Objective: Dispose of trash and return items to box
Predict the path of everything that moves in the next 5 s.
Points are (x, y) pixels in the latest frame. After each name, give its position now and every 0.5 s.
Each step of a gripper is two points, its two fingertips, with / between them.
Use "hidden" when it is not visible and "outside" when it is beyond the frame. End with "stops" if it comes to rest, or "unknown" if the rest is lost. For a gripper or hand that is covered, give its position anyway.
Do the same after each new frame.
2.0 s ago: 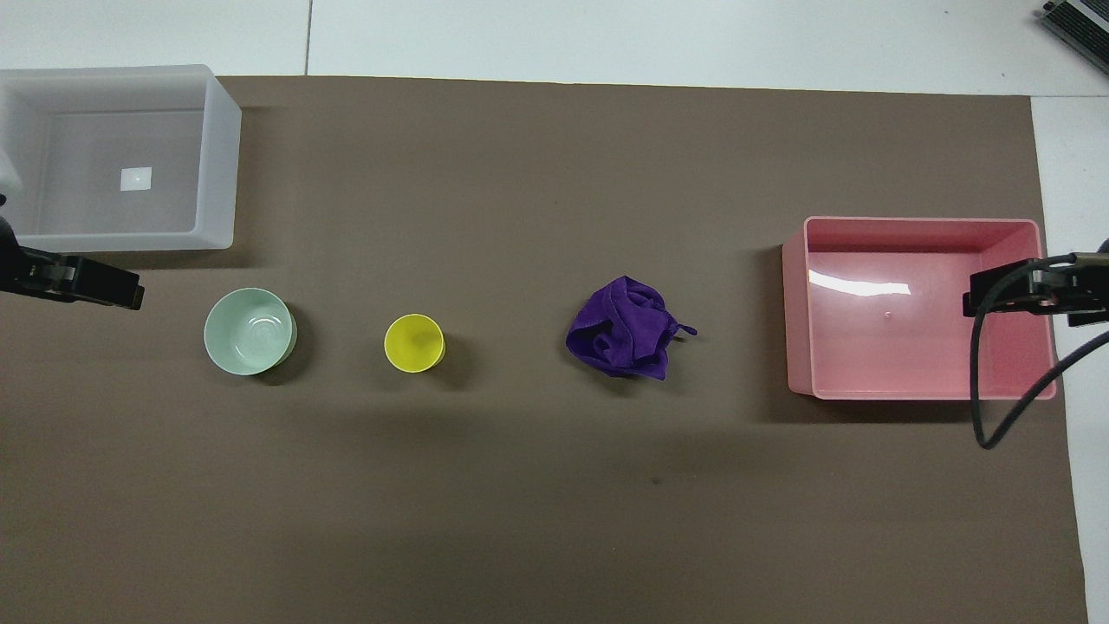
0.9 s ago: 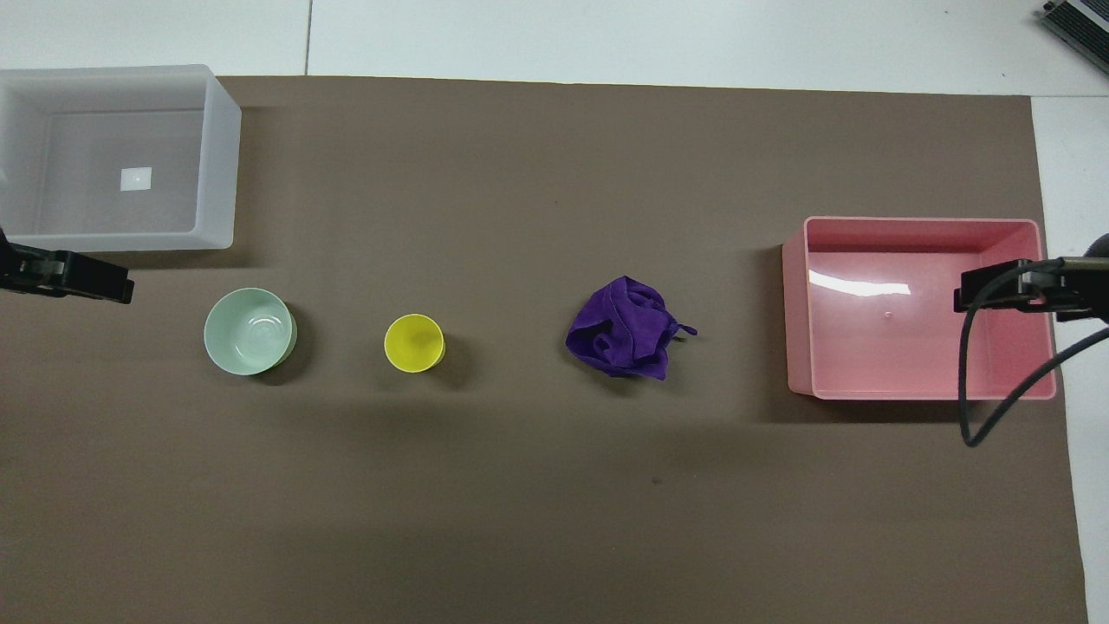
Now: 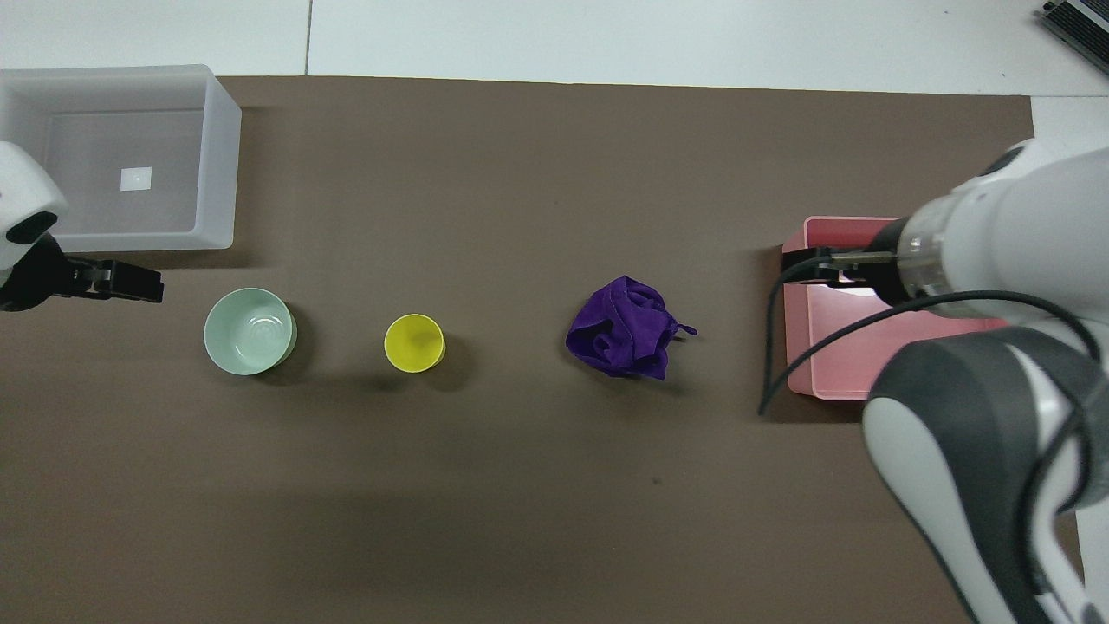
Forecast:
pale green bowl: (250, 331) (250, 331) (250, 331) (250, 326) (233, 302) (188, 262) (116, 170) (104, 141) (127, 135) (146, 143) (146, 145)
crumpled purple cloth: (624, 329) (624, 329) (626, 331) (637, 328) (695, 316) (806, 298) (902, 304) (915, 311) (889, 321) (872, 323) (873, 324)
robot's left gripper: (183, 301)/(107, 299) (228, 317)/(162, 317) (249, 325)/(193, 326) (230, 325)/(219, 325) (194, 305)/(193, 305) (132, 247)/(130, 247) (61, 167)/(59, 167) (71, 142)/(69, 142) (91, 141)/(89, 141) (108, 148)/(103, 149) (121, 133)/(65, 141)
robot's right gripper: (727, 265)/(657, 261) (675, 300)/(614, 301) (656, 327)/(613, 330) (637, 323)/(632, 323) (707, 300)/(701, 300) (873, 272)/(867, 272) (958, 290)/(952, 290) (932, 313)/(927, 313) (930, 319)/(891, 315) (992, 301)/(914, 291) (1081, 308)/(988, 293)

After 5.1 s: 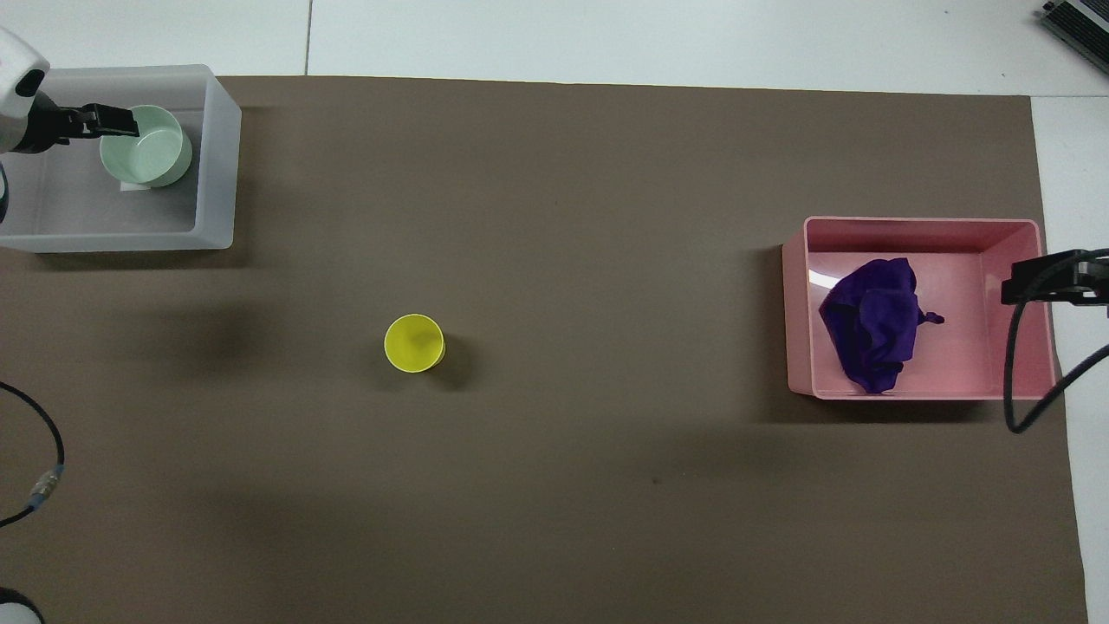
yellow cup: (414, 343) (414, 343) (414, 343) (414, 343) (414, 343) (414, 343) (412, 340) (351, 299) (130, 173) (105, 151) (114, 139)
robot's left gripper: (125, 128)/(60, 135) (166, 181)/(92, 180) (274, 256)/(203, 252) (376, 306)/(310, 299) (417, 341)/(356, 335) (406, 341)/(383, 341) (373, 322)/(371, 322) (230, 238)/(228, 238) (92, 176)/(89, 176) (69, 137)/(67, 137) (92, 142)/(90, 142)
robot's right gripper: (1106, 311)/(1008, 295) outside/(1021, 299) (1101, 317)/(1001, 302) (1074, 330)/(975, 314) stops

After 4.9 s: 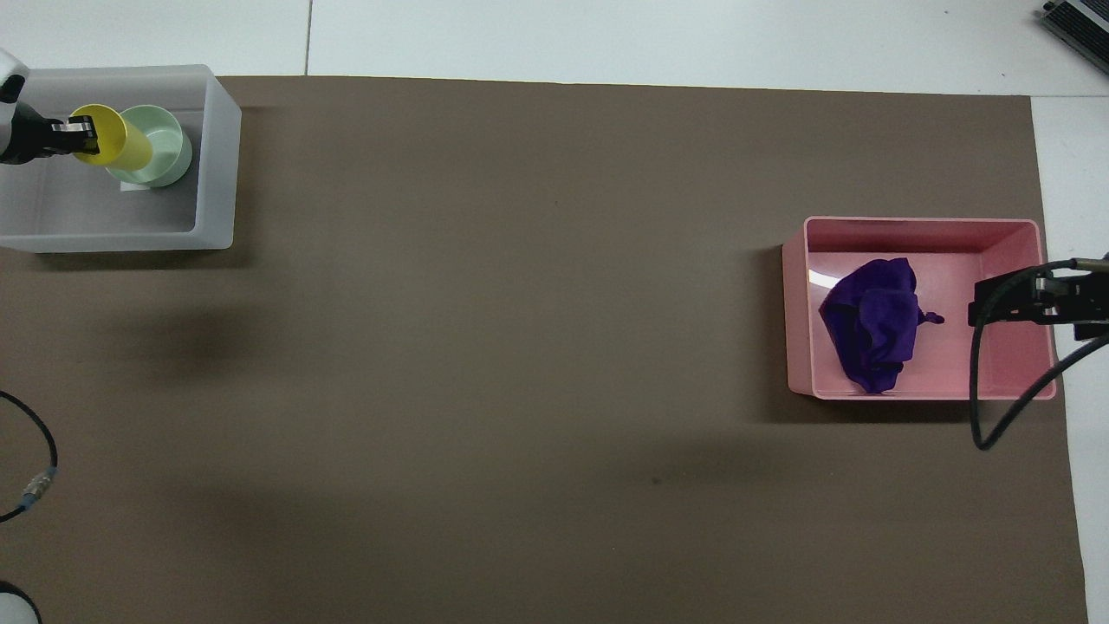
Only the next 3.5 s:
yellow cup: (111, 139) (133, 140) stops
robot's left gripper: (89, 143)/(87, 143) (109, 146)/(107, 146) (129, 147)/(98, 153) (131, 134)/(60, 135) (167, 199)/(87, 191) (195, 265)/(110, 255) (142, 262)/(45, 252) (135, 284)/(39, 275)

